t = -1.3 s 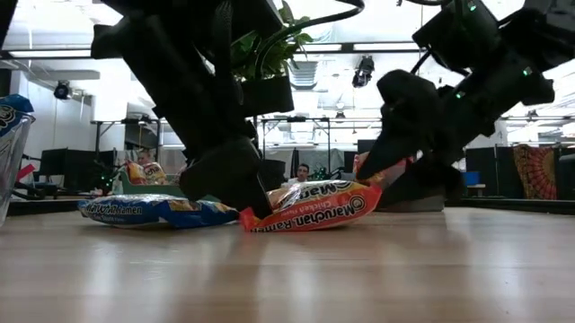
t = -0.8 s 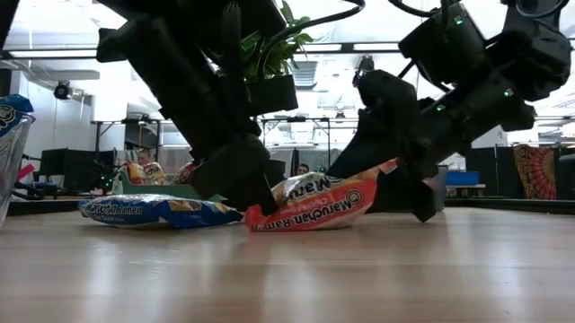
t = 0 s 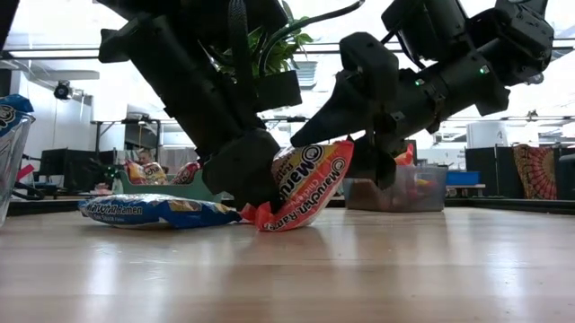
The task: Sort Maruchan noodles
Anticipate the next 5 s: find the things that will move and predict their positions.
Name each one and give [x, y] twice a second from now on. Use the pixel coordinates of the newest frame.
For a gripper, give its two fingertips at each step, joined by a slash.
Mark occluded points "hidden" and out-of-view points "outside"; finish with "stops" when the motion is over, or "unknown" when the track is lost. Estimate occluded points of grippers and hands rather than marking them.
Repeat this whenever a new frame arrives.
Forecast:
orange Maruchan chicken ramen packet: [304, 187] [307, 174] [311, 161] [314, 148] [350, 132] [386, 115] [417, 105] [428, 111] [427, 126] [408, 143] [396, 151]
robot's left gripper: [280, 206]/[283, 211] [282, 204]/[285, 209] [283, 199]/[286, 204] [270, 133]/[272, 136] [279, 47]/[280, 49] [271, 32]/[271, 33] [243, 20]/[244, 19] [243, 26]/[243, 26] stops
robot's right gripper: [299, 144]/[311, 170] [300, 145]/[311, 170] [305, 154]/[307, 160] [317, 114]/[317, 114] [350, 57]/[350, 57] [378, 56]/[378, 56] [418, 90]/[418, 90] [430, 90]/[430, 90] [429, 104]/[429, 104] [395, 131]/[395, 131] [380, 128]/[380, 128]

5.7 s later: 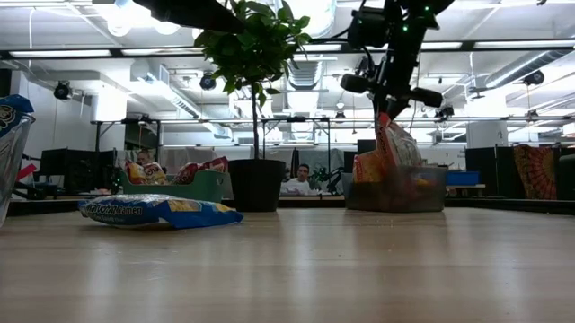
orange Maruchan chicken ramen packet: [398, 153] [399, 154] [401, 156] [408, 164] [412, 173] stops
blue Maruchan soy sauce ramen packet: [159, 212] [159, 212] [159, 212] [159, 212] [159, 212] [159, 212] [159, 212] [160, 211] [160, 211] [217, 213] [278, 214]
robot's left gripper: [242, 29]/[242, 29] [242, 29]/[243, 29] [242, 29]/[243, 29] [242, 29]/[242, 29] [242, 29]/[242, 29] [242, 29]/[243, 29] [245, 20]/[247, 17] [244, 78]/[248, 73] [161, 180]/[162, 186] [267, 184]/[270, 189] [309, 119]/[311, 122]
robot's right gripper: [381, 128]/[381, 128] [384, 130]/[384, 130] [378, 129]/[391, 131] [390, 135]/[397, 135] [405, 159]/[405, 159] [395, 146]/[397, 146] [401, 130]/[413, 129] [412, 83]/[422, 90] [415, 44]/[417, 63] [405, 69]/[409, 86] [396, 82]/[397, 103]

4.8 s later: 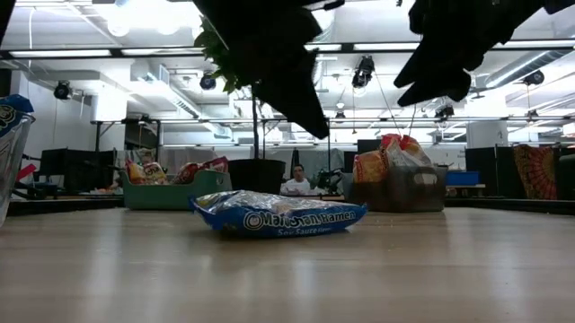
robot's left gripper: [320, 130]/[323, 133] [292, 109]/[292, 110] [246, 159]/[248, 160] [236, 165]/[240, 171] [216, 193]/[217, 206] [219, 203]/[222, 211] [226, 212]/[226, 212] [239, 162]/[239, 163] [232, 164]/[231, 165] [234, 220]/[233, 223] [233, 226]/[233, 229]
robot's right gripper: [398, 85]/[401, 101] [412, 86]/[403, 110] [361, 143]/[353, 149] [349, 194]/[346, 193] [347, 190]/[345, 190] [347, 190]/[345, 189] [345, 170]/[344, 171] [351, 137]/[358, 155] [339, 163]/[359, 189] [329, 166]/[351, 191] [304, 189]/[326, 213]

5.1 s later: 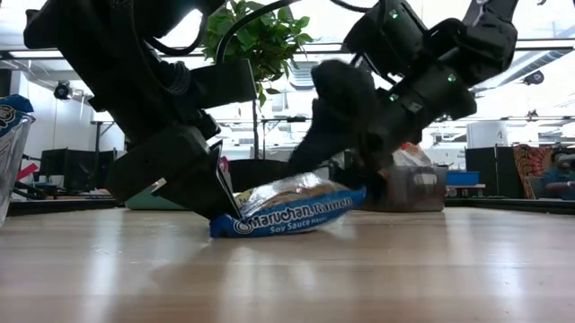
blue Maruchan soy sauce ramen packet: [286, 207] [273, 197] [260, 188] [243, 117] [176, 36] [96, 18] hidden hidden hidden hidden hidden
robot's left gripper: [233, 226]/[233, 230] [233, 226]/[233, 229] [215, 154]/[214, 156] outside outside outside outside outside outside outside outside
robot's right gripper: [291, 177]/[310, 207] [277, 155]/[287, 180] [282, 158]/[282, 158] [255, 69]/[255, 69] outside outside outside outside outside outside/[18, 40] [76, 56]/[83, 69]

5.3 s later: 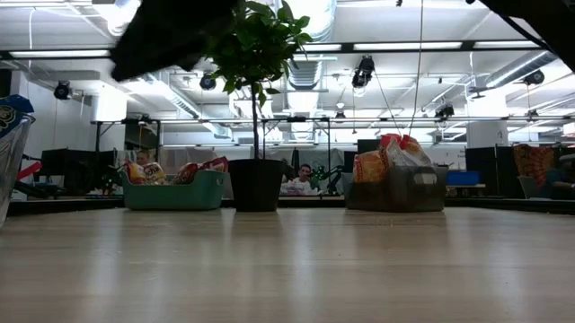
robot's right gripper: [138, 65]/[137, 77] [226, 74]/[217, 86] [306, 9]/[296, 24] outside/[314, 10] outside/[313, 13] outside/[313, 13] outside/[313, 14] outside/[313, 14] outside/[332, 7] [395, 4]/[386, 14] [426, 17]/[419, 24]

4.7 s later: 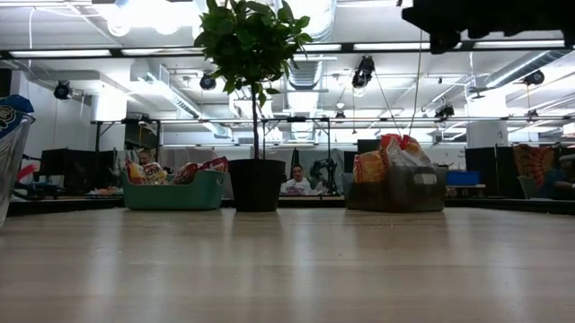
robot's left gripper: outside outside [161, 10]/[158, 7] [138, 26]/[135, 24] [136, 56]/[133, 54] [149, 79]/[148, 77] stops
robot's right gripper: [410, 6]/[401, 15] [432, 20]/[427, 28] [432, 56]/[433, 60] [448, 55]/[446, 59] [447, 67]/[445, 69] [445, 76]/[444, 77] stops

